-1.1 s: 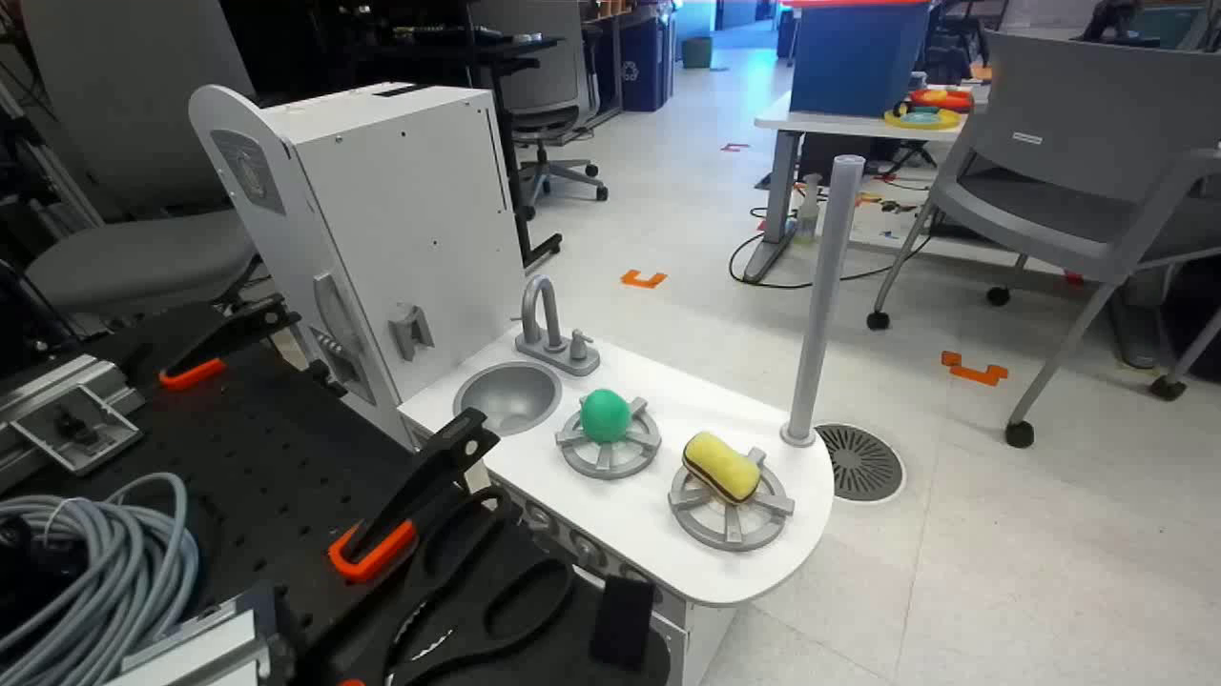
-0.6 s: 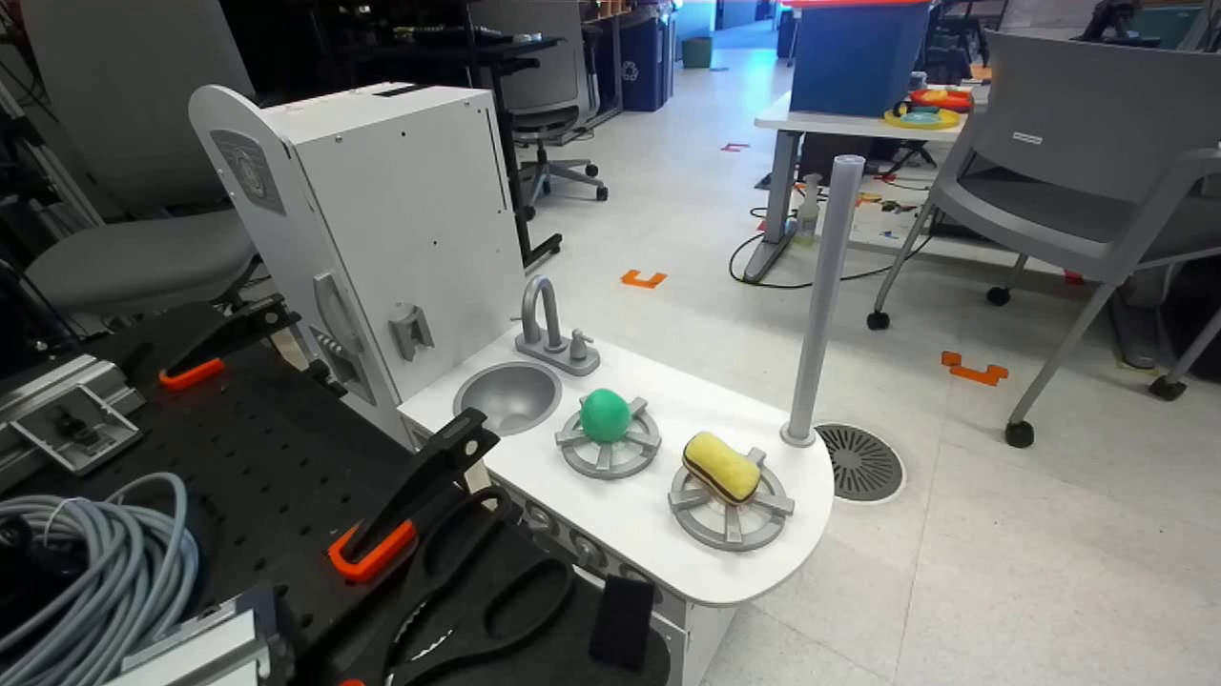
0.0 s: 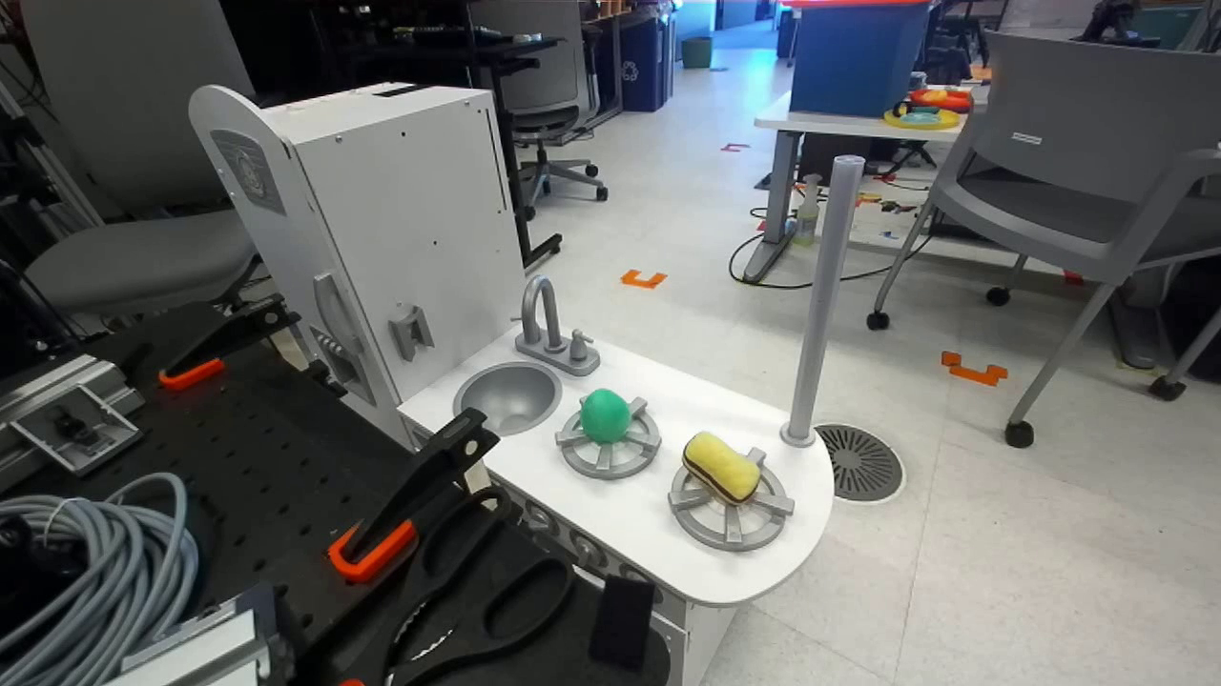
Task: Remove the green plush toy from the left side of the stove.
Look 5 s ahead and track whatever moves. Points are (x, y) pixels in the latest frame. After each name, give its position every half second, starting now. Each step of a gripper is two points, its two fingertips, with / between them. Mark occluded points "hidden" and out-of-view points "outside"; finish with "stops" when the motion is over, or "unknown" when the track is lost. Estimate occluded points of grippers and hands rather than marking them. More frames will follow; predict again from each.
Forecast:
green plush ball: (605, 415) (605, 415) (605, 415) (605, 415) (605, 415) (604, 415) (604, 415) (616, 429) (634, 464) (631, 488) (635, 498)
gripper: outside outside (589, 258)/(525, 255) (608, 370)/(555, 355) (612, 379)/(564, 364) (630, 416)/(583, 402) (621, 427)/(597, 420) (631, 440)/(619, 436) (646, 485)/(633, 479) (645, 506)/(632, 500) (653, 511)/(635, 505)

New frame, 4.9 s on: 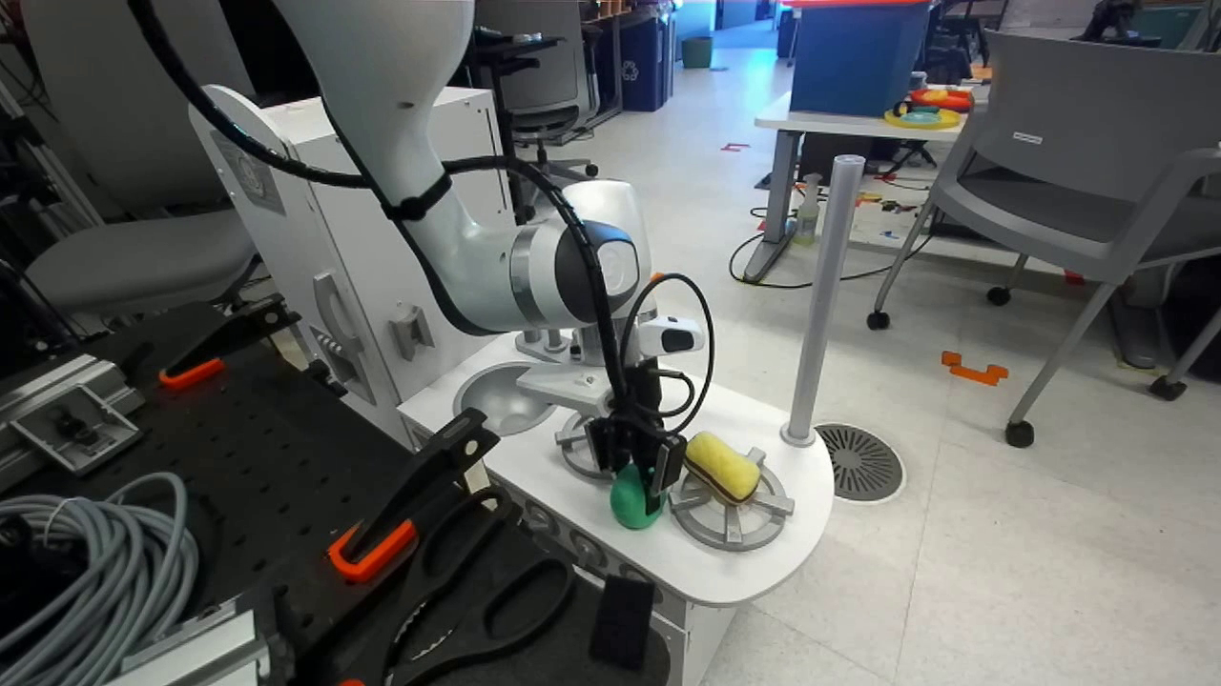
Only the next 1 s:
gripper: (652, 512)/(636, 506) (659, 517)/(615, 502) (658, 476)/(594, 459)

